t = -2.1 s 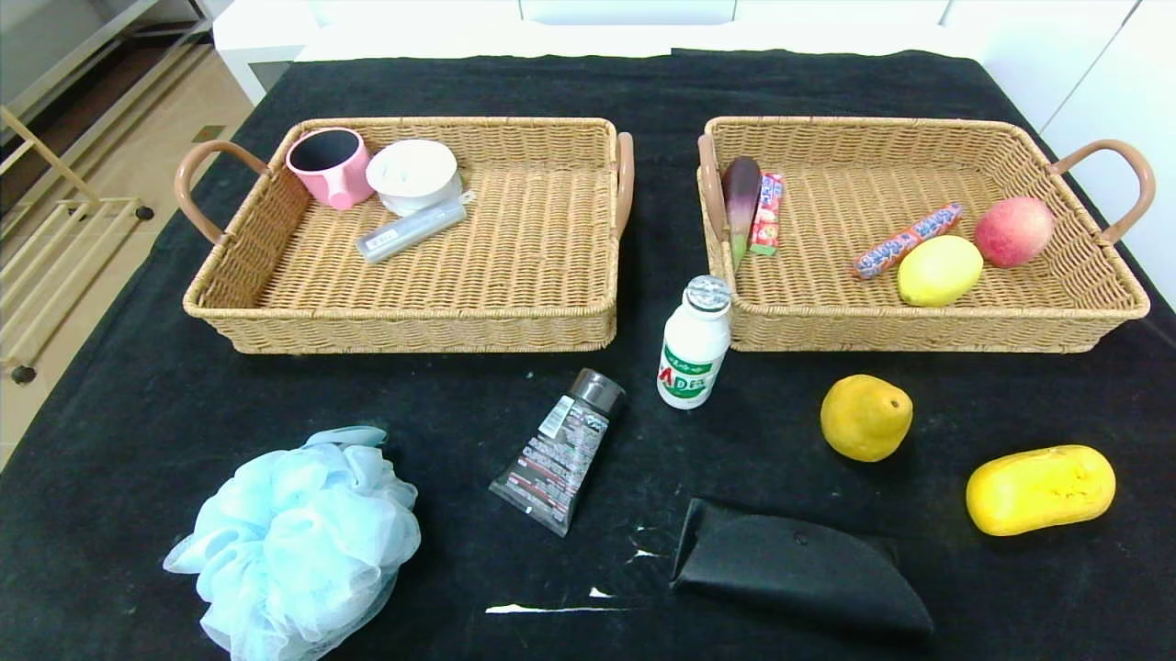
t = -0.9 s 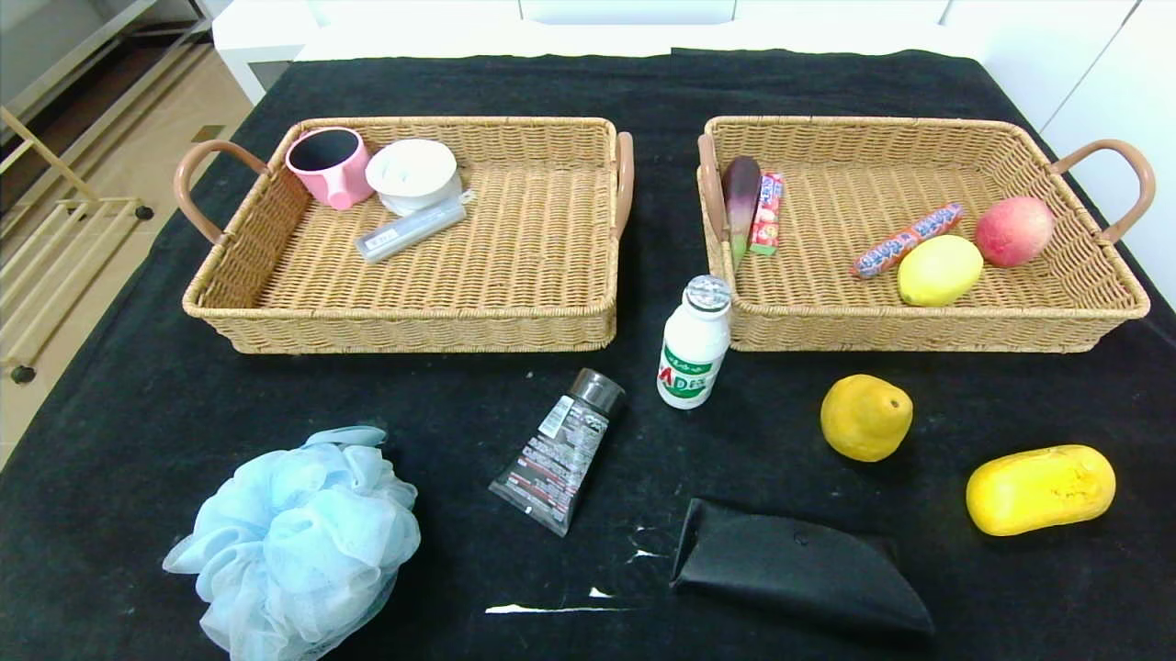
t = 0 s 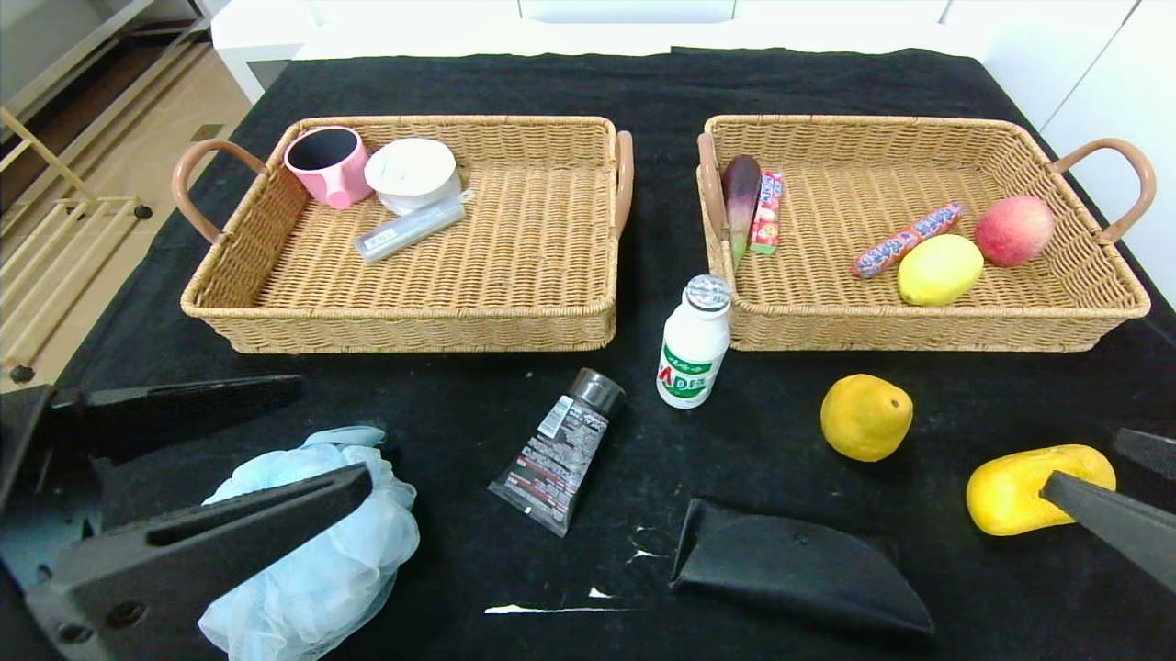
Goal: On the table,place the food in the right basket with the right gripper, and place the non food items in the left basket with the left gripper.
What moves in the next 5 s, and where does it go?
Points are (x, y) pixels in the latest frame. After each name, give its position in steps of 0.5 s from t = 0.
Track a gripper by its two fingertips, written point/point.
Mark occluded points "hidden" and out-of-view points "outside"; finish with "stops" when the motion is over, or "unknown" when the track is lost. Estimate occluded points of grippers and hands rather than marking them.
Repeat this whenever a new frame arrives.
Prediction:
robot's left gripper: (315, 390)/(380, 486) (375, 395)/(450, 480) (374, 398)/(449, 485) (369, 398)/(443, 486) (363, 395)/(436, 484) (360, 394)/(433, 485) (357, 393)/(430, 484) (353, 391)/(425, 483) stops
robot's right gripper: (1056, 500)/(1117, 455) (1032, 496)/(1096, 453) (1044, 458)/(1138, 437) (1071, 446)/outside (1047, 425)/(1168, 510) (1027, 439)/(1132, 537) (1009, 450)/(1109, 550) (992, 452)/(1088, 547) (986, 455)/(1080, 551) (993, 468)/(1060, 537) (994, 480)/(1049, 537)

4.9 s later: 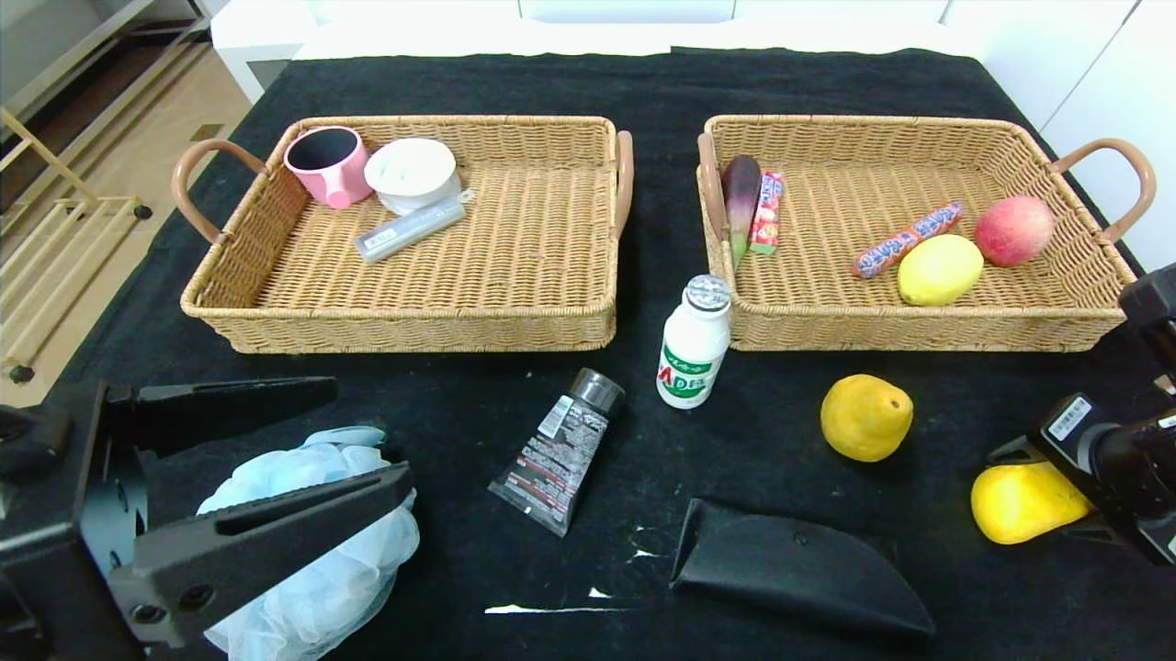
yellow oblong mango: (1042, 496) (1042, 498) (1054, 493) (1068, 452) (1054, 364) (1027, 282) (956, 235) (888, 248) (821, 261) (776, 270) (766, 272)
robot's right gripper: (995, 479)/(1050, 536) (992, 484)/(1047, 540) (1004, 471)/(1059, 529) (1034, 440)/(1094, 501) (1038, 343)/(1095, 400) (983, 261)/(1034, 311) (924, 214)/(965, 258) (903, 208)/(941, 250) (896, 201)/(947, 257) (893, 194)/(955, 259) (910, 249)/(998, 296)

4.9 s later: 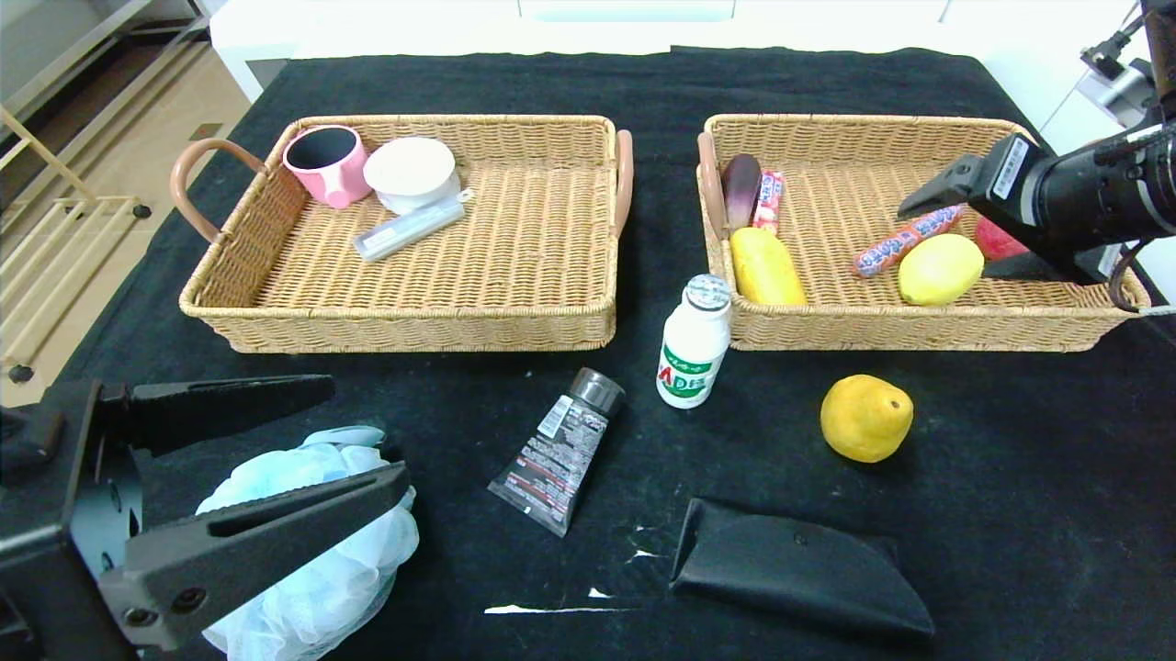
yellow pear: (865, 417) (865, 417) (865, 417) (865, 417) (865, 417) (865, 417) (865, 417) (865, 418) (865, 418) (872, 414) (898, 398)
robot's right gripper: (905, 217)/(983, 275) (933, 329)/(1033, 339) (938, 395)/(1043, 374) (918, 401)/(1030, 381) (866, 407)/(977, 400) (826, 404)/(934, 405) (813, 423)/(919, 423) (825, 428)/(896, 428) (825, 430)/(895, 430) (830, 426)/(901, 427) (858, 413)/(934, 414)

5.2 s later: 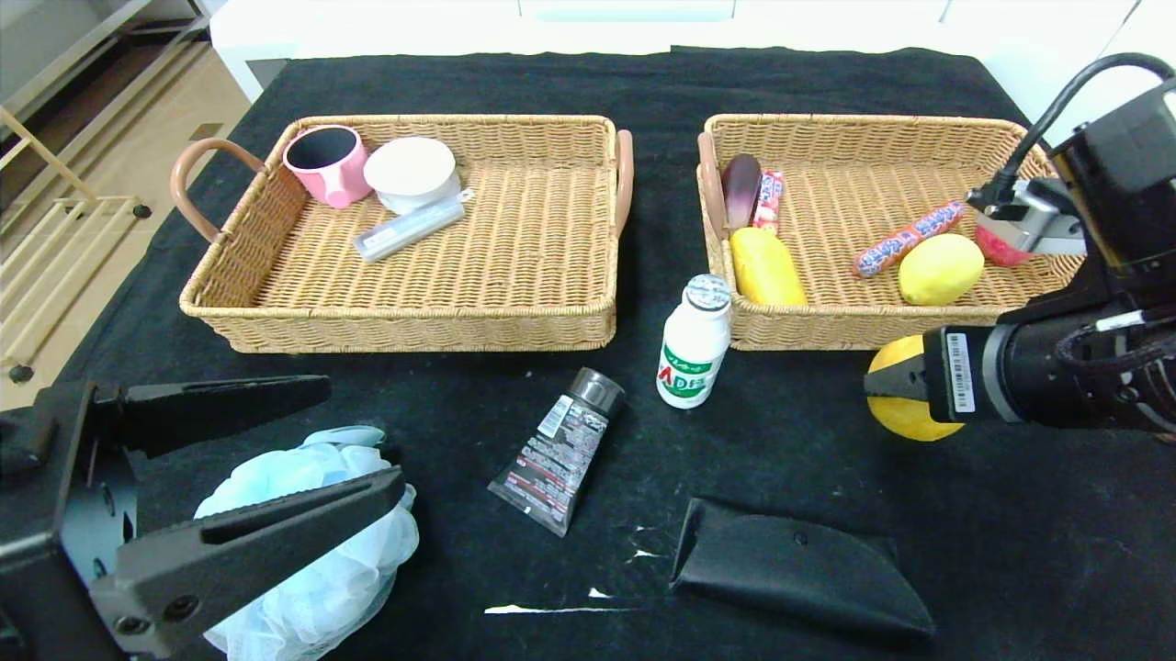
yellow pear: (919, 386) (945, 316) (930, 263) (899, 236) (884, 209) (877, 211) (810, 204) (815, 193) stops
robot's right gripper: (878, 396)/(957, 398) (907, 316)/(988, 326) (891, 261)/(966, 276) (855, 220)/(921, 238) (853, 201)/(913, 222) (848, 201)/(918, 225) (848, 196)/(932, 226) (842, 273)/(934, 283) (842, 393)/(923, 349) (768, 449)/(848, 377) (706, 444)/(796, 374)

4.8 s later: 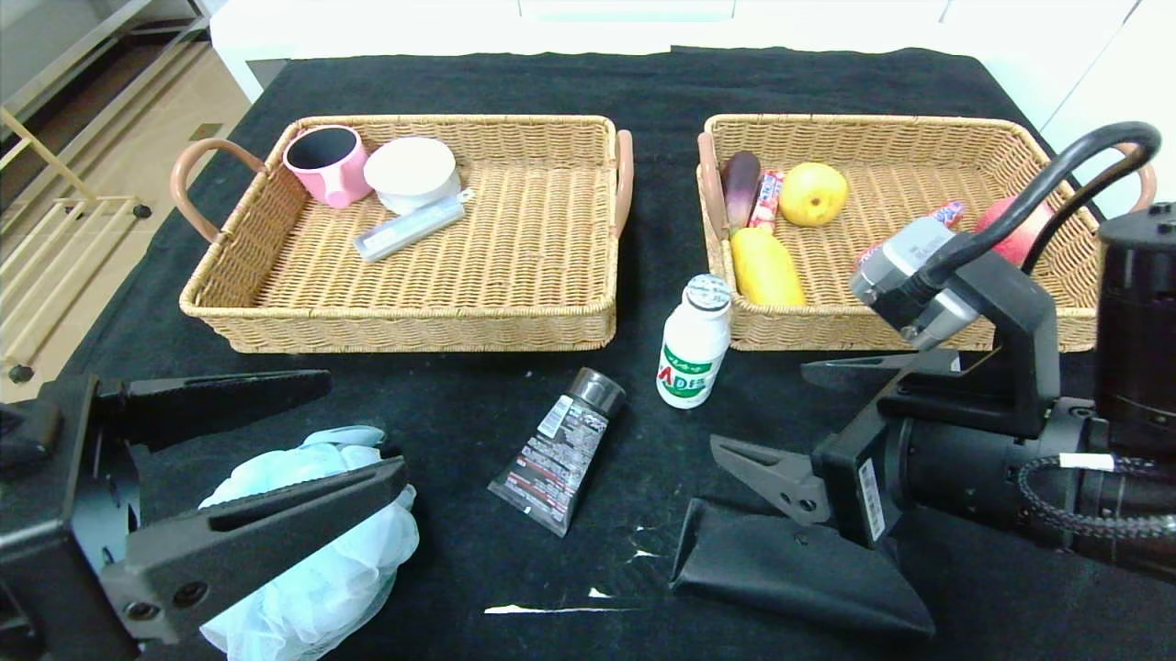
white milk drink bottle: (693, 343) (693, 343) (693, 343) (693, 343) (693, 343) (692, 343) (691, 342) (694, 342) (725, 316) (798, 252) (870, 188)
robot's right gripper: (725, 457)/(810, 383) (679, 409)/(774, 349) (656, 377)/(755, 329) (645, 364)/(744, 321) (643, 356)/(741, 317) (645, 354)/(730, 319) (665, 344)/(714, 324) (666, 345)/(714, 326) (673, 336)/(724, 316) (736, 290)/(792, 271) (832, 187)/(889, 178)

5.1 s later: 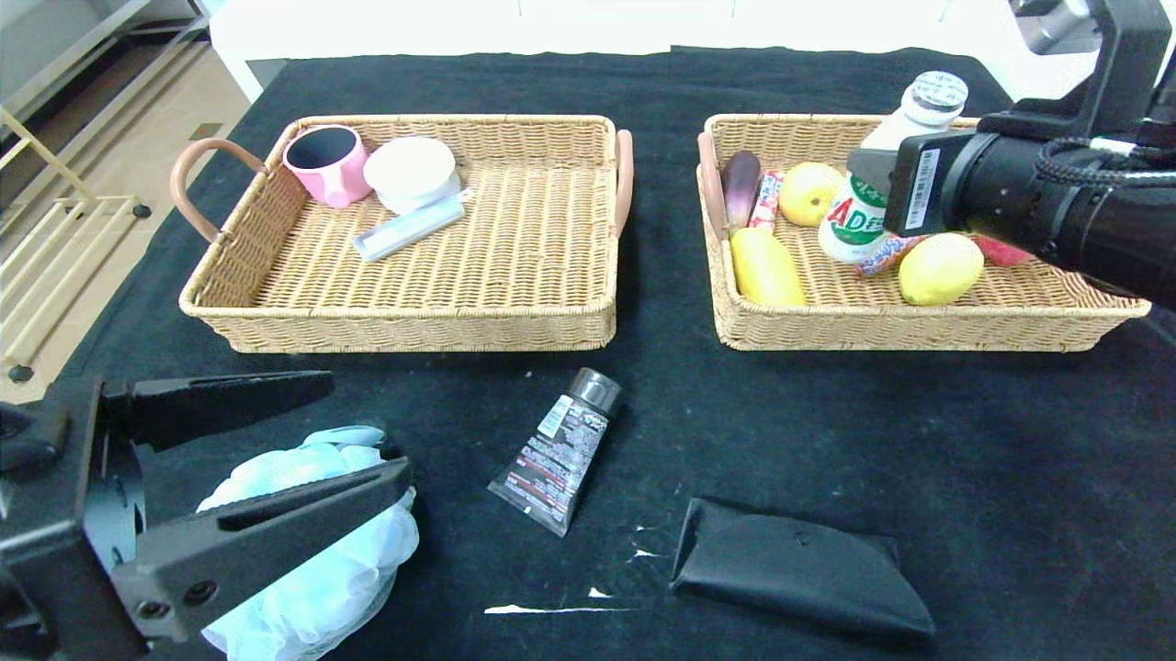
white milk drink bottle: (889, 171) (904, 170) (914, 170) (894, 181) (875, 191) stops
robot's left gripper: (347, 385)/(420, 480) (339, 380)/(412, 477) (340, 382)/(413, 479) (342, 384)/(415, 480) (343, 384)/(416, 482) (347, 389)/(420, 486) (349, 391)/(423, 487) (340, 383)/(413, 483) (329, 378)/(399, 483) stops
robot's right gripper: (854, 170)/(911, 163) (904, 150)/(957, 147) (893, 161)/(942, 163) (888, 163)/(946, 168) (877, 168)/(961, 172) (856, 268)/(949, 240) (929, 539)/(978, 417) (953, 643)/(970, 481) outside/(919, 518) outside/(878, 518) outside/(855, 519)

